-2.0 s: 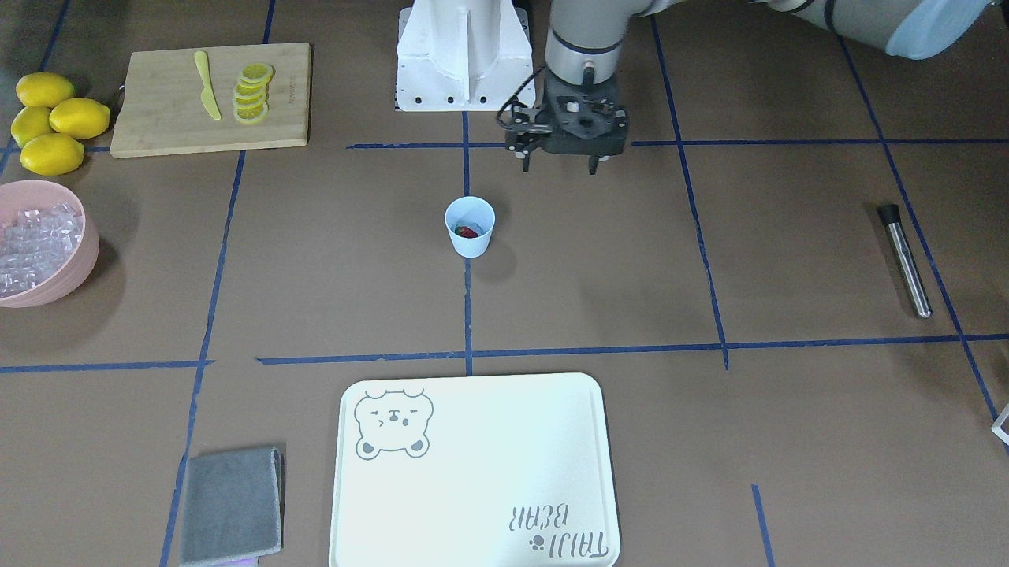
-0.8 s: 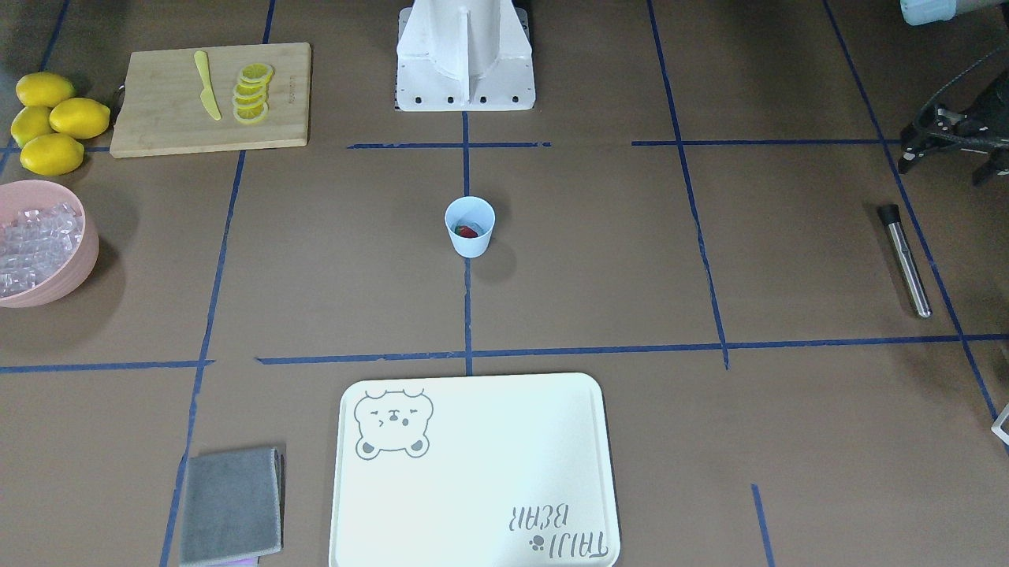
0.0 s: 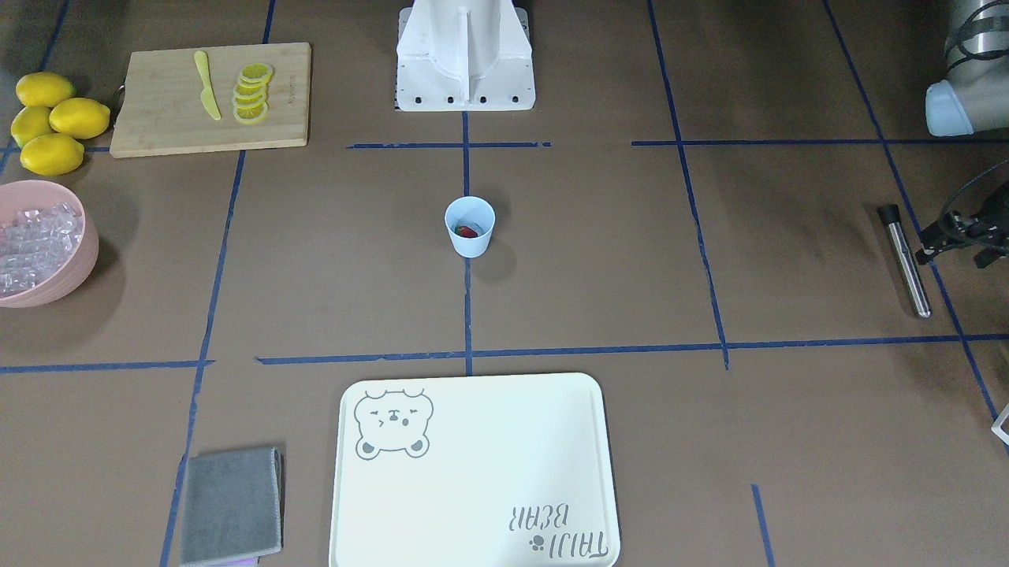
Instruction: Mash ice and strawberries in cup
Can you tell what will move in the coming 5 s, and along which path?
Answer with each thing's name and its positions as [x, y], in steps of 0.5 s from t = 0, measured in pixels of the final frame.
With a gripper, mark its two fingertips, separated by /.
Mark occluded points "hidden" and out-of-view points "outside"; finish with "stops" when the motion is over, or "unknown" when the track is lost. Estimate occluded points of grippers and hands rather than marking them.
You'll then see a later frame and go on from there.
metal muddler with black tip: [905, 260] [905, 260] [905, 260] [902, 260] [892, 262] [827, 268] [762, 273] [663, 248] [538, 200] [503, 185] [479, 176]
robot's left gripper: [974, 265]/[919, 262] [944, 278]/[894, 275] [933, 279]/[884, 275] [914, 284]/[890, 282] [905, 287]/[890, 285] [889, 295]/[872, 291] [811, 306]/[793, 295] [638, 268]/[624, 251] [525, 212]/[516, 193] [464, 160]/[455, 141] [456, 157]/[449, 140]

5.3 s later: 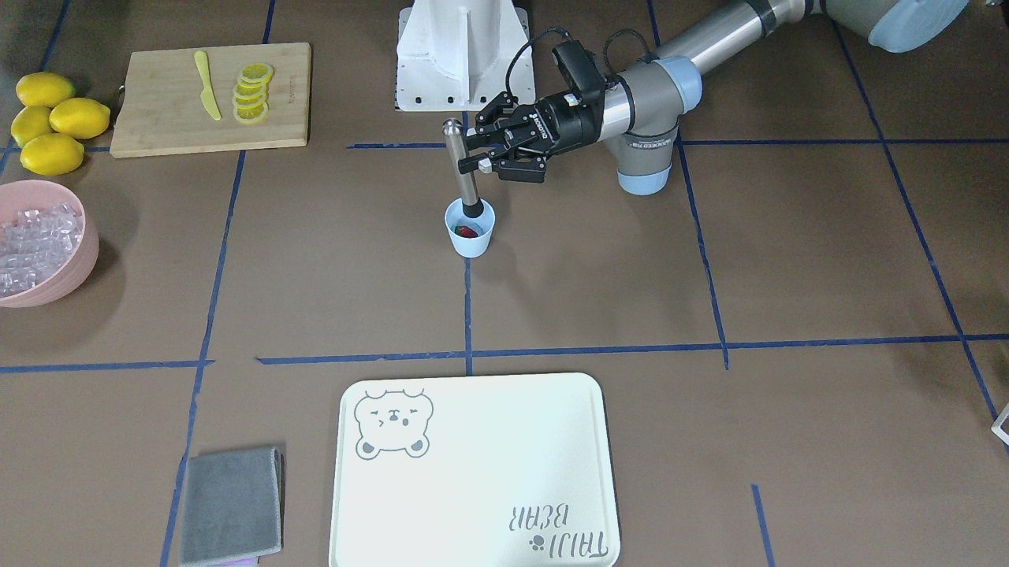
metal muddler with black tip: [464, 170] [459, 175] [455, 180] [454, 180] [456, 174] [459, 169] [564, 201] [674, 236] [776, 263] [836, 254] [896, 245]
robot's left gripper: [456, 167]/[449, 151] [451, 179]/[444, 164] [447, 181]/[440, 166] [444, 181]/[437, 166] [440, 168]/[430, 152] [443, 171]/[431, 156] [509, 216]/[495, 204] [638, 272]/[622, 263] [800, 278]/[778, 269] [978, 275]/[954, 271] outside/[1000, 256]

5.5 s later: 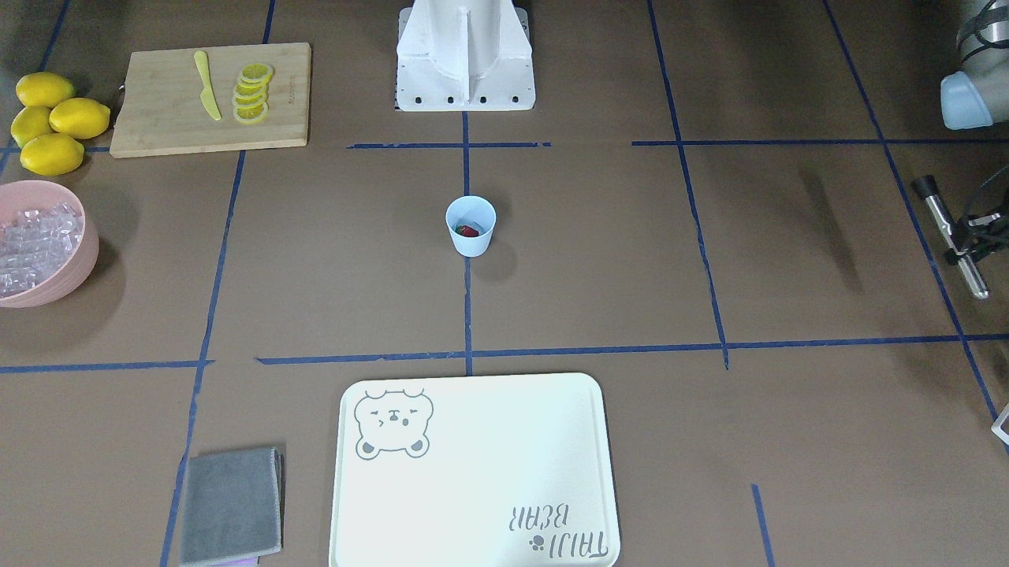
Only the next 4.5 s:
metal muddler with black tip: [951, 236] [924, 241] [897, 245] [883, 247] stops
robot's left gripper: [968, 261]/[951, 261] [920, 263]/[904, 263] [917, 263]/[885, 261] [929, 261]/[878, 255] outside/[994, 219] outside outside outside outside outside

